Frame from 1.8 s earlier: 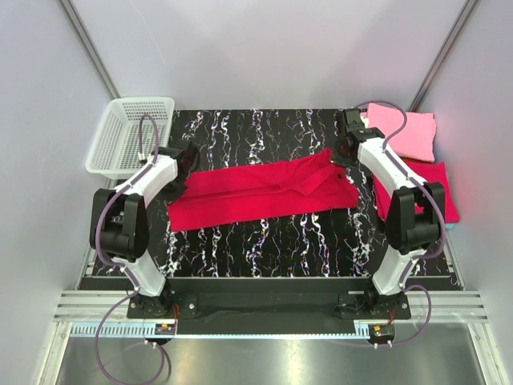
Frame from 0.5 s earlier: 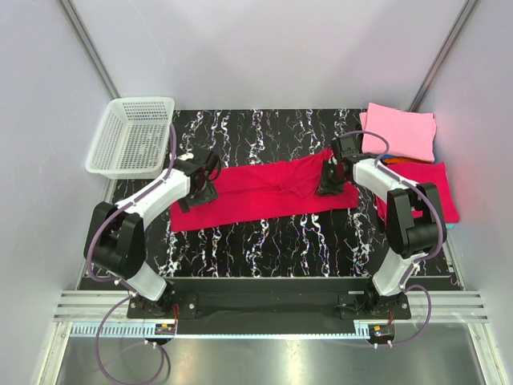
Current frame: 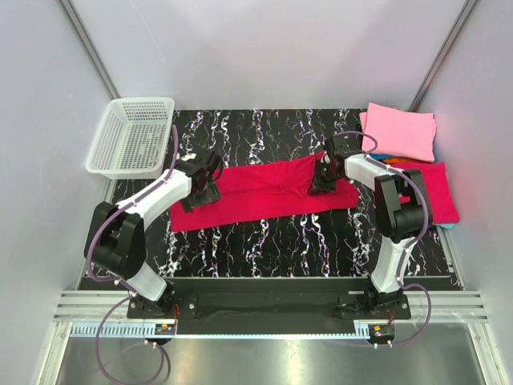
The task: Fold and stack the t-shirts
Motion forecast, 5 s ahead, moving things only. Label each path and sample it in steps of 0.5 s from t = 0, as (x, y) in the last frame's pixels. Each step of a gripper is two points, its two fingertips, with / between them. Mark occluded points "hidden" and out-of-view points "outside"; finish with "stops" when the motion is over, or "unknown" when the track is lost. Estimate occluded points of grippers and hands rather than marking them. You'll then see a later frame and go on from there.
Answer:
robot's left gripper: (193, 210)/(211, 202) (193, 210)/(211, 203) (194, 210)/(212, 203) (237, 194)/(255, 188) (264, 184)/(280, 179) (259, 185)/(275, 180) (254, 186)/(271, 181) (250, 185)/(268, 180) (244, 184)/(262, 180) (238, 187)/(257, 183) (244, 186)/(262, 183)
robot's right gripper: (309, 194)/(311, 194) (301, 176)/(303, 176) (296, 165)/(297, 165) (314, 166)/(317, 167) (313, 184)/(316, 184) (309, 184)/(310, 184) (312, 188)/(313, 188) (308, 187)/(309, 187) (301, 174)/(302, 174) (290, 164)/(291, 164) (284, 163)/(285, 163)

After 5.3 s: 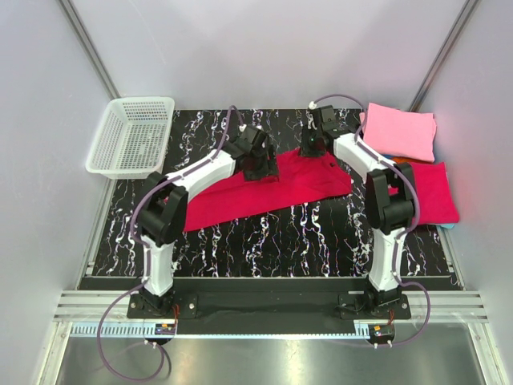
red t-shirt: (260, 188) (260, 188) (259, 187) (257, 185) (257, 185) (258, 186) (259, 186) (259, 186) (259, 190) (260, 198) (264, 201)
robot's left gripper: (261, 179)/(278, 175) (284, 166)/(295, 162) (289, 172)/(300, 169) (278, 178)/(289, 175) (249, 183)/(262, 180) (225, 181)/(239, 177) (209, 193)/(225, 190) (202, 200)/(218, 196) (209, 210)/(224, 207) (236, 236)/(252, 236) (254, 246)/(270, 248)
robot's right gripper: (299, 156)/(303, 156) (309, 164)/(311, 164) (307, 164)/(308, 164) (297, 156)/(298, 157) (289, 150)/(290, 150) (295, 153)/(301, 154) (301, 170)/(307, 171) (302, 171)/(308, 172) (302, 162)/(309, 163) (298, 151)/(305, 152) (297, 144)/(306, 144)

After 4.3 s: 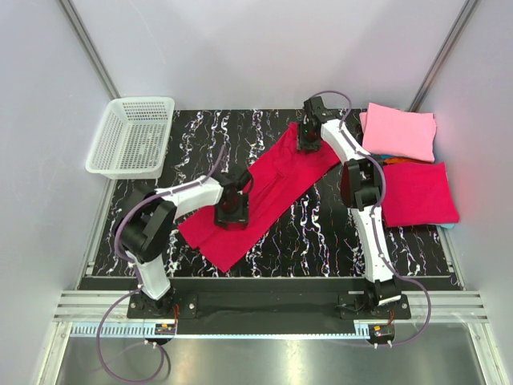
red t-shirt: (258, 197) (263, 200) (268, 203) (270, 205) (270, 205) (270, 205) (266, 205) (259, 201) stops
robot's left gripper: (228, 229)/(244, 228) (254, 246)/(269, 248) (257, 229)/(274, 232) (268, 174)/(282, 173) (287, 165)/(295, 163) (299, 158)/(306, 155) (281, 159)/(289, 156) (245, 150)/(253, 147) (231, 146)/(241, 141) (225, 171)/(235, 167) (212, 224)/(224, 218)
robot's right gripper: (299, 153)/(306, 153) (298, 151)/(306, 151) (305, 128)/(315, 128) (309, 183)/(318, 184) (289, 224)/(296, 225) (269, 237)/(275, 238) (268, 240)/(273, 241) (276, 232)/(283, 232) (277, 232)/(285, 232) (285, 231)/(293, 231) (291, 241)/(307, 242)

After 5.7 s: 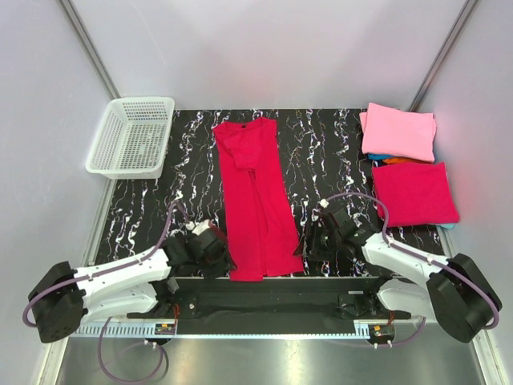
red t-shirt: (256, 201) (256, 201) (256, 201) (255, 201) (255, 201) (255, 201) (255, 201) (253, 191) stops
robot's left gripper: (224, 273)/(236, 267) (238, 274)/(246, 269) (237, 281)/(245, 275) (228, 286)/(238, 280) (233, 269)/(245, 263) (228, 239)/(241, 235) (233, 232)/(246, 229) (231, 221)/(244, 217) (235, 208)/(247, 203) (224, 227)/(240, 222) (215, 253)/(232, 245)
robot's right gripper: (295, 255)/(308, 258) (296, 261)/(306, 264) (294, 264)/(303, 267) (293, 265)/(302, 268) (293, 252)/(302, 253) (276, 239)/(285, 237) (268, 233)/(278, 231) (263, 216)/(272, 214) (263, 216)/(273, 214) (275, 220)/(286, 218) (287, 253)/(303, 253)

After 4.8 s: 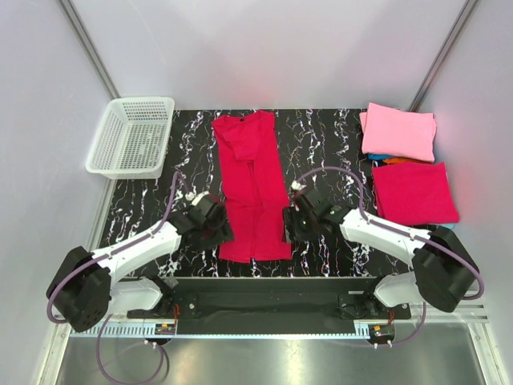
red t-shirt: (252, 187) (252, 187) (252, 187) (253, 189) (254, 193) (255, 197) (254, 185) (254, 174) (254, 170) stops
robot's left gripper: (216, 245)/(233, 238) (219, 252)/(232, 245) (221, 253)/(231, 248) (226, 255)/(226, 255) (229, 267)/(229, 267) (230, 262)/(230, 262) (232, 228)/(232, 228) (228, 193)/(228, 193) (222, 177)/(226, 175) (215, 173)/(230, 167) (210, 165)/(218, 161)
robot's right gripper: (283, 240)/(300, 238) (282, 250)/(295, 251) (281, 255)/(289, 256) (285, 259)/(285, 259) (291, 269)/(291, 269) (293, 265)/(293, 265) (287, 228)/(287, 228) (283, 185)/(283, 185) (278, 173)/(279, 173) (287, 161)/(294, 161) (284, 172)/(290, 172)

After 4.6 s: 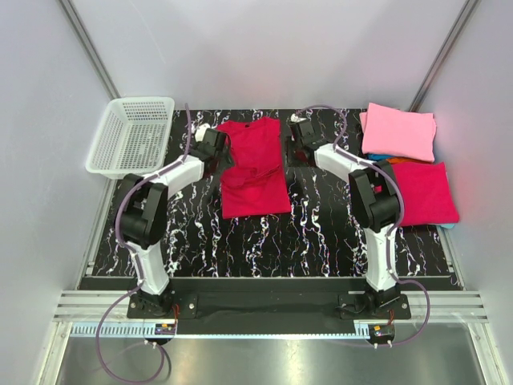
robot's left gripper: (212, 171)/(228, 164) (216, 172)/(220, 170) (232, 192)/(234, 191) (236, 174)/(239, 173) (225, 161)/(227, 160) (208, 190)/(218, 186) (219, 219)/(228, 213) (211, 227)/(220, 219) (222, 219)/(229, 211) (225, 219)/(231, 212) (227, 216)/(231, 212)
robot's right gripper: (287, 164)/(294, 164) (278, 175)/(284, 174) (262, 187)/(268, 186) (258, 177)/(264, 175) (274, 152)/(282, 151) (299, 184)/(317, 183) (290, 207)/(303, 208) (283, 204)/(295, 205) (282, 202)/(293, 203) (283, 204)/(291, 205) (285, 207)/(291, 208)

